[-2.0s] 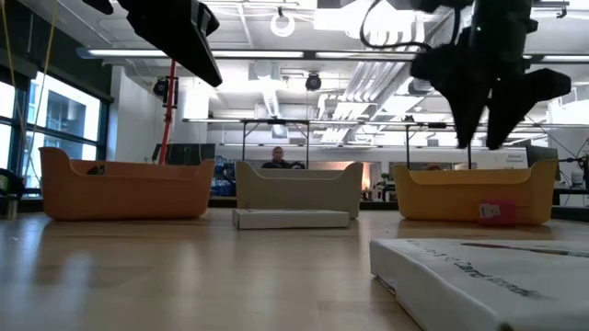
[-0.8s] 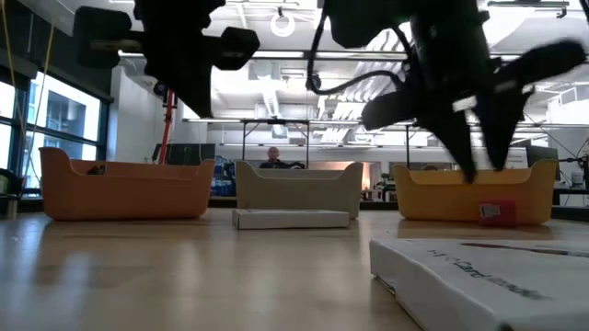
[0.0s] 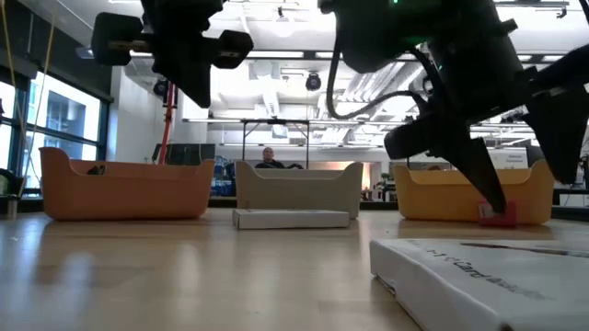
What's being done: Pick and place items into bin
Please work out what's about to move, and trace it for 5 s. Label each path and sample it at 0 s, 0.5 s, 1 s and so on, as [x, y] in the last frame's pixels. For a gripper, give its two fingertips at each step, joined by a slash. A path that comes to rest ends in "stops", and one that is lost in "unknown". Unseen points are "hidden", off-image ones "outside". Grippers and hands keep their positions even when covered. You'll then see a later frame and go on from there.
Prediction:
small red case: [497, 212] [497, 212] [497, 212] [497, 212] [497, 212] [497, 212] [498, 212] [499, 212] [492, 212] [483, 211] [491, 188]
robot's right gripper: [507, 208]/[565, 187] [483, 190]/[539, 185] [510, 209]/[570, 201] [489, 207]/[540, 199] [479, 205]/[526, 197] [475, 215]/[522, 208] [480, 217]/[526, 210] [478, 216]/[523, 210] [478, 217]/[507, 213] [469, 222]/[500, 221] [475, 203]/[511, 208]

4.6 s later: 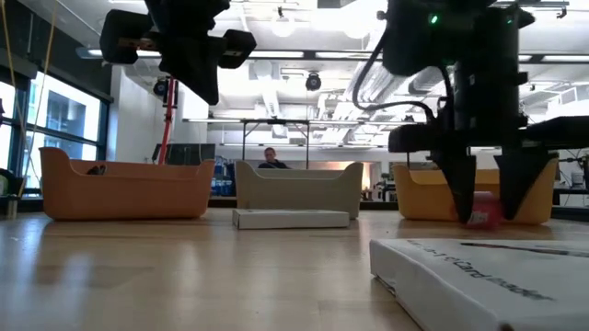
small red case: [481, 211] [493, 182] [505, 154] [488, 145] [465, 141] [456, 153] [465, 174] hidden hidden hidden hidden
robot's left gripper: [212, 84]/[212, 84] [214, 82]/[214, 82] [226, 76]/[226, 76] [227, 76]/[227, 76] [224, 77]/[224, 77] [209, 84]/[209, 84] [218, 80]/[218, 80] [218, 80]/[218, 80] [243, 61]/[243, 61] outside outside
robot's right gripper: [470, 223]/[501, 224] [476, 195]/[512, 200] [505, 167]/[537, 165] [490, 134]/[517, 128] [454, 141]/[475, 133] [459, 173]/[480, 165] [462, 184]/[488, 176] [456, 171]/[489, 162] [457, 114]/[476, 114] [537, 99]/[509, 111] outside/[548, 109]

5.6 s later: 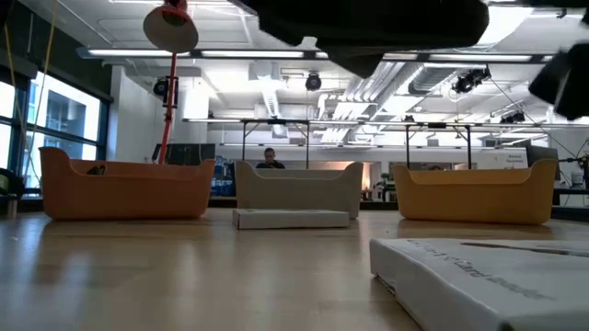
white and green Acer card reader box: [515, 280] [515, 280] [515, 280] [477, 266] [416, 244] [402, 229] [418, 225] [419, 227] [444, 235] [468, 242] [468, 242]
robot's left gripper: outside [402, 72]/[402, 72] [401, 73]/[401, 73] [388, 28]/[388, 28] [263, 120]/[263, 120] [263, 159]/[263, 159] [279, 154]/[279, 154] [281, 153]/[281, 153] [281, 154]/[281, 154] [339, 135]/[339, 135] [352, 166]/[352, 166]
robot's right gripper: outside/[559, 125] outside outside outside/[549, 265] [422, 251]/[421, 254] [387, 218]/[399, 229] [419, 155]/[424, 168] [393, 212]/[414, 220] [477, 223]/[455, 227] [459, 103]/[445, 133] [552, 66]/[551, 130]

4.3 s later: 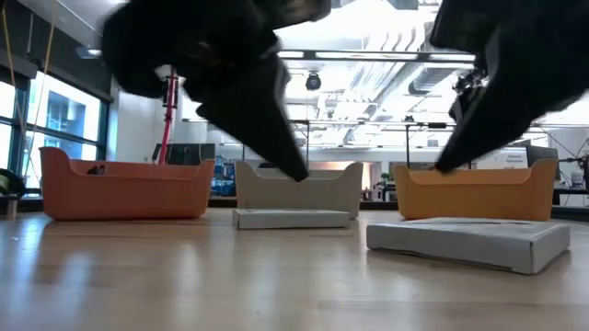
white and green Acer card reader box: [468, 242] [468, 242] [468, 242] [470, 242] [476, 243] [478, 242] [480, 242] [491, 241] stops
robot's left gripper: [303, 146]/[303, 146] [348, 168]/[348, 168] [354, 166]/[354, 166] [354, 193]/[354, 193] [377, 198]/[377, 198] [389, 189]/[377, 201] [384, 224]/[371, 230] [382, 228]/[382, 222] [378, 230]/[385, 225] stops
robot's right gripper: [456, 158]/[440, 174] [524, 82]/[511, 133] [554, 61]/[574, 133] outside outside outside [549, 229]/[544, 254] [529, 233]/[510, 250] [520, 206]/[513, 227] [551, 185]/[575, 213] [510, 200]/[547, 240]

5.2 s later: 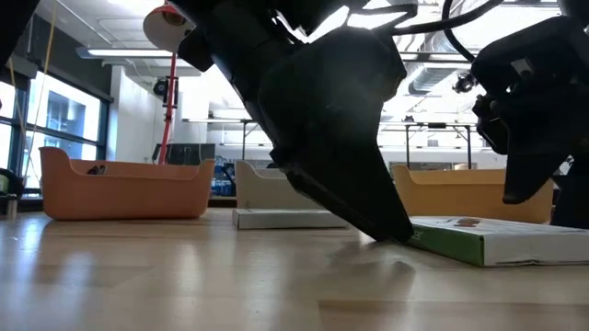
white and green Acer card reader box: [491, 239] [491, 239] [491, 239] [491, 236] [489, 224] [489, 220] [491, 208] [488, 207] [453, 181] [398, 138] [366, 113]
robot's left gripper: [375, 221]/[392, 217] [394, 157]/[422, 143] [394, 182]/[423, 176] [396, 193]/[425, 189] [385, 200]/[410, 199] [391, 197]/[416, 197] [391, 198]/[416, 198] [399, 157]/[421, 148] [338, 54]/[336, 31] [235, 83]/[213, 83] [184, 76]/[154, 80]
robot's right gripper: [514, 209]/[553, 248] [506, 202]/[541, 243] [482, 184]/[514, 228] [484, 176]/[516, 223] [494, 200]/[532, 249] [463, 203]/[485, 236] [459, 198]/[466, 212] [459, 198]/[466, 212] [452, 185]/[459, 199] [385, 128]/[387, 135] [348, 80]/[349, 86]

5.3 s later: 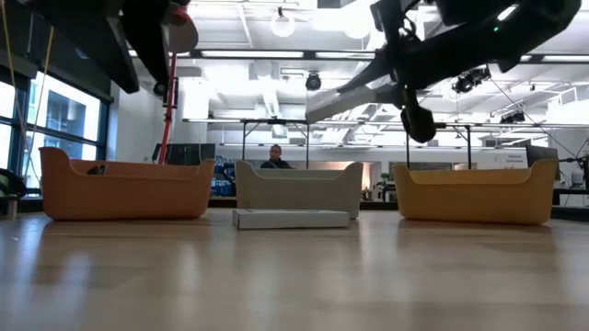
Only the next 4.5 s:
white and green Acer card reader box: [351, 101] [333, 104] [308, 142] [303, 155] [299, 165] [294, 176] [291, 183] [291, 183] [288, 185] hidden
robot's left gripper: [164, 63]/[135, 66] [145, 52]/[121, 56] [145, 51]/[126, 55] [147, 50]/[129, 55] [147, 50]/[130, 55] [148, 50]/[130, 55] [148, 50]/[130, 55] [151, 48]/[135, 54] [153, 47]/[139, 53] [154, 47]/[140, 52]
robot's right gripper: [339, 92]/[341, 96] [326, 96]/[327, 100] [299, 135]/[302, 139] [298, 147]/[303, 151] [298, 146]/[304, 152] [297, 145]/[306, 154] [294, 143]/[303, 152] [285, 134]/[293, 144] [279, 148]/[288, 159] [278, 124]/[287, 135]

